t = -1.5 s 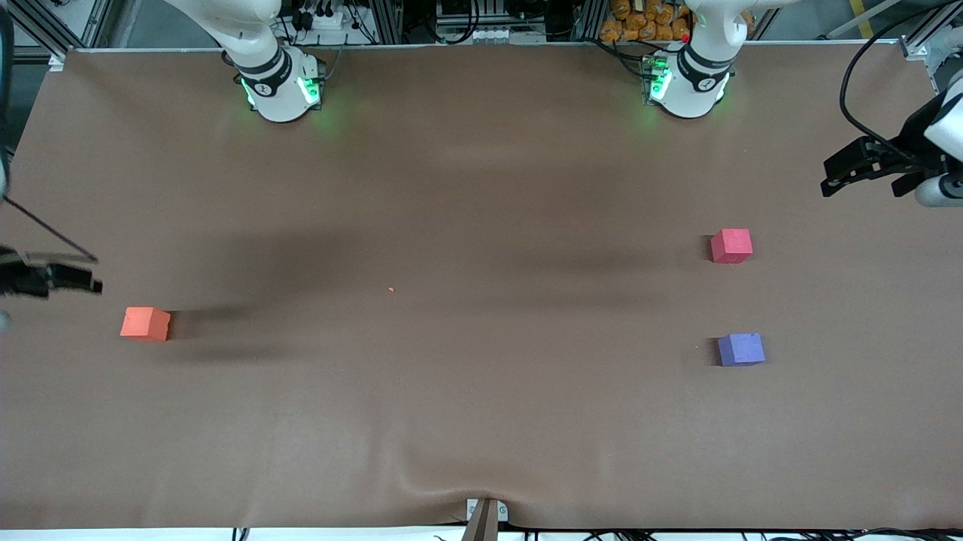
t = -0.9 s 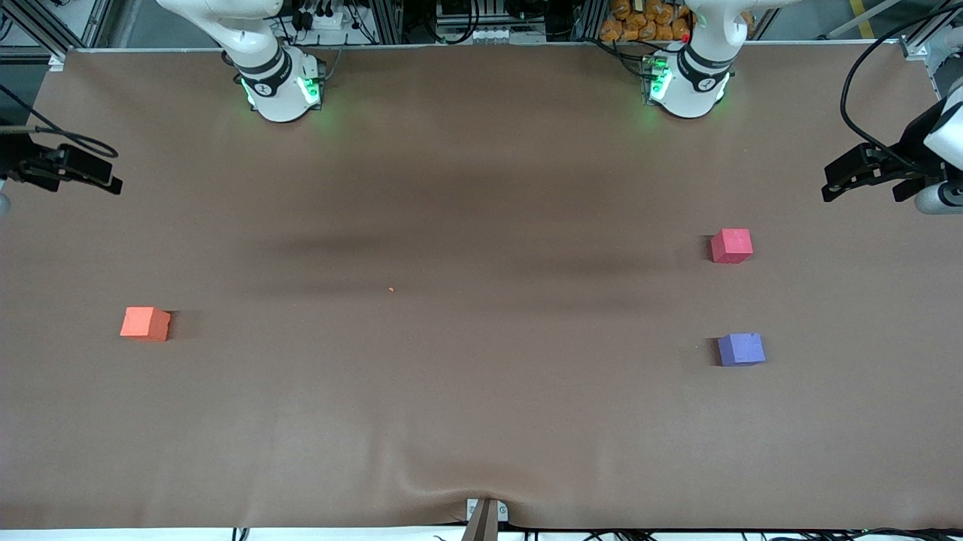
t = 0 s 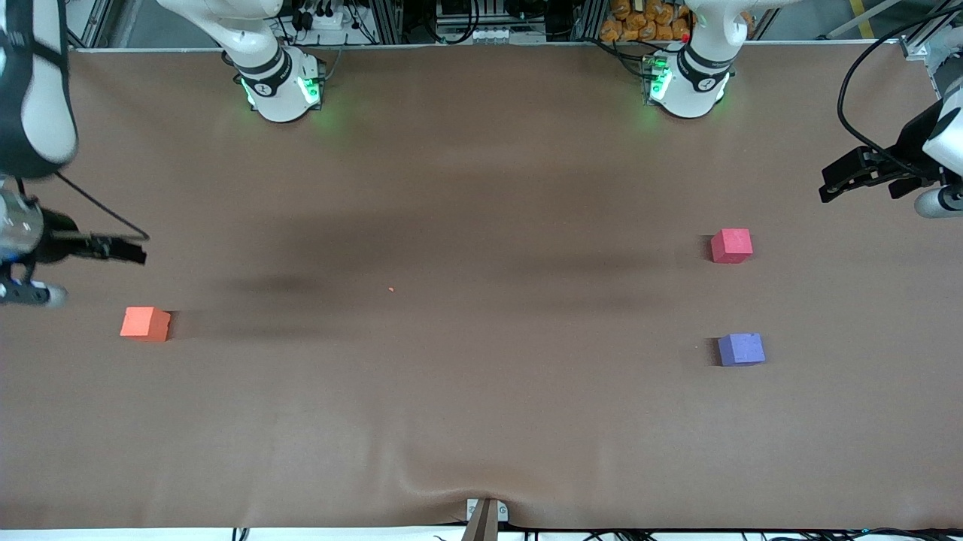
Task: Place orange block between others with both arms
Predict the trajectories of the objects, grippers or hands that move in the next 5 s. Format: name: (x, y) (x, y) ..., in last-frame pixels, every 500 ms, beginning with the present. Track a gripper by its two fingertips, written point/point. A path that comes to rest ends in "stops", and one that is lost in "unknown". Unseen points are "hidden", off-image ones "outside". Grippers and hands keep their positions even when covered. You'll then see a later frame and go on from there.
orange block: (146, 323) (146, 323) (146, 323) (146, 323) (146, 323) (149, 327) (189, 334) (243, 337) (298, 331) (372, 317) (433, 306)
robot's left gripper: (826, 196)/(891, 191) (825, 196)/(890, 191) (835, 196)/(900, 190) (834, 195)/(899, 189) (834, 195)/(899, 189) (832, 195)/(897, 189) (829, 195)/(894, 189) (829, 193)/(894, 188) (826, 186)/(891, 181) (822, 187)/(886, 182) (805, 196)/(867, 192)
robot's right gripper: (89, 251)/(141, 256) (96, 326)/(138, 328) (111, 331)/(151, 331) (112, 332)/(152, 329) (112, 328)/(151, 324) (134, 326)/(156, 323) (159, 340)/(181, 332) (232, 341)/(252, 329) (288, 336)/(306, 320) (363, 321)/(379, 301) (423, 308)/(440, 291)

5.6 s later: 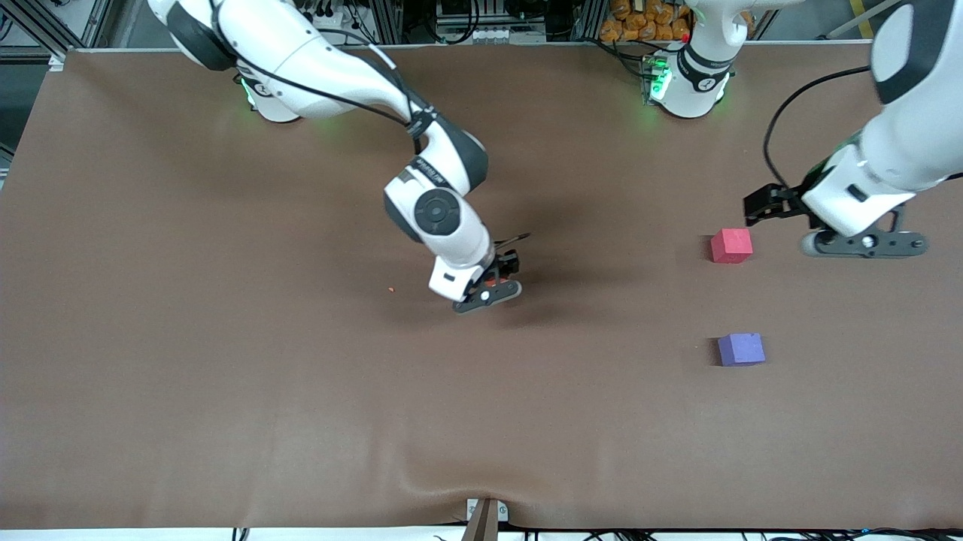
orange block: (495, 281) (511, 274) (507, 285) (507, 286) (507, 286) (507, 286) (507, 286) (507, 286) (507, 286) (525, 290) (562, 298)
robot's left gripper: (750, 219)/(809, 220) (712, 227)/(769, 227) (707, 233)/(764, 233) (687, 240)/(742, 242) (622, 254)/(674, 256) (554, 259)/(601, 262) (490, 256)/(532, 266) (486, 266)/(526, 276) (487, 265)/(525, 275) (487, 270)/(525, 280) (492, 272)/(525, 280)
robot's right gripper: (484, 285)/(506, 278) (502, 272)/(524, 272) (492, 285)/(528, 286) (467, 298)/(510, 302) (311, 321)/(361, 323) (135, 273)/(193, 271) (55, 225)/(117, 224) (40, 201)/(104, 200) (37, 199)/(102, 199) (54, 193)/(115, 191) (54, 190)/(114, 189)

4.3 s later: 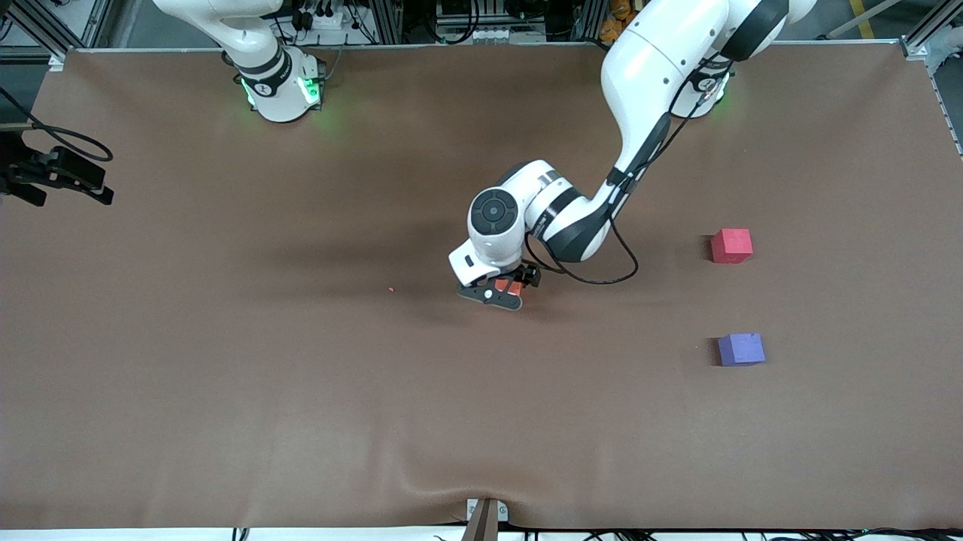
orange block: (507, 286) (544, 294) (581, 303) (622, 308) (681, 303) (730, 299) stops
robot's left gripper: (488, 268)/(526, 278) (488, 271)/(526, 280) (507, 284)/(530, 288) (612, 290)/(638, 291) (702, 291)/(726, 292) (725, 288)/(748, 290) (735, 290)/(757, 292) (734, 293)/(756, 294) (731, 295)/(755, 296) (733, 301)/(777, 303) (775, 258)/(833, 258)
robot's right gripper: (48, 200)/(109, 198) (55, 191)/(116, 189) (40, 187)/(99, 188) (36, 184)/(94, 186) (41, 185)/(99, 187) (45, 186)/(103, 187) (50, 189)/(107, 189) (58, 193)/(115, 193) (49, 197)/(108, 197) stops

